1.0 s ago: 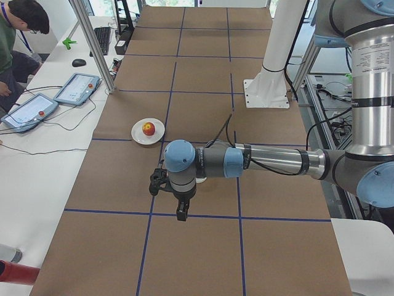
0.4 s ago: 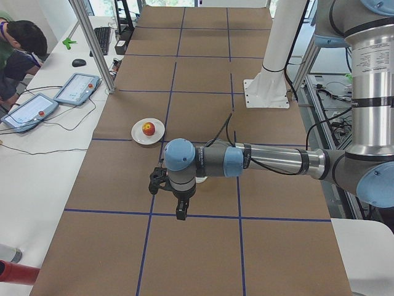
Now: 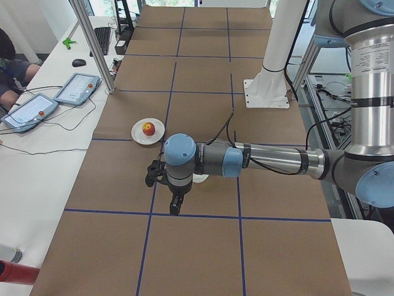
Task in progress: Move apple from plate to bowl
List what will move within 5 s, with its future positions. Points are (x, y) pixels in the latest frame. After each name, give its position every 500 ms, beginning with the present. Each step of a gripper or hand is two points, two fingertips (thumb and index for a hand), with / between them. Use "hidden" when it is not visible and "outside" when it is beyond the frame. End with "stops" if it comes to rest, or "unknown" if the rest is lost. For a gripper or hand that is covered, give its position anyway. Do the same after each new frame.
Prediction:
red-yellow apple: (148, 129) hidden hidden hidden (148, 129) (148, 129) (148, 129) (149, 127) (151, 125) (165, 142) (180, 159)
robot gripper: (174, 215)/(177, 208) (151, 181)/(154, 175) (146, 163)/(149, 157) (144, 147)/(146, 141) (143, 133)/(144, 126) (147, 133)/(148, 126) (147, 136)/(148, 129) (148, 134)/(149, 127) (149, 131)/(150, 125) (164, 149)/(165, 143) (180, 168)/(181, 161)
human hand (with wristwatch) on the left: outside outside outside outside (47, 48)/(49, 52) (41, 46)/(38, 50) (45, 47)/(41, 51) (46, 46)/(44, 51) stops
human hand on the right: outside (7, 49)/(9, 53) (8, 60)/(9, 64) (9, 73)/(10, 77) (13, 81)/(14, 85) (38, 49)/(41, 52) (67, 44)/(72, 46) (71, 44)/(77, 46) stops

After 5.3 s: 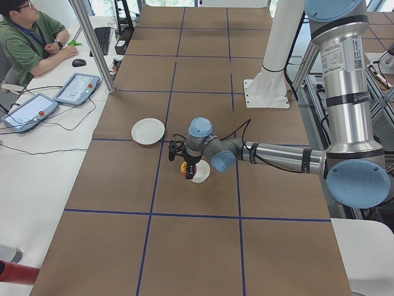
red-yellow apple: (188, 169) (192, 170) (195, 171) (199, 171) (199, 171) (199, 171) hidden hidden hidden hidden hidden
robot gripper: (189, 179)/(190, 171) (192, 179)/(193, 171) (195, 179)/(195, 171) (197, 179)/(198, 171) (197, 175)/(197, 167) (189, 181)/(191, 173) (186, 199)/(188, 191) (185, 221)/(187, 214) (184, 226)/(186, 219) stops

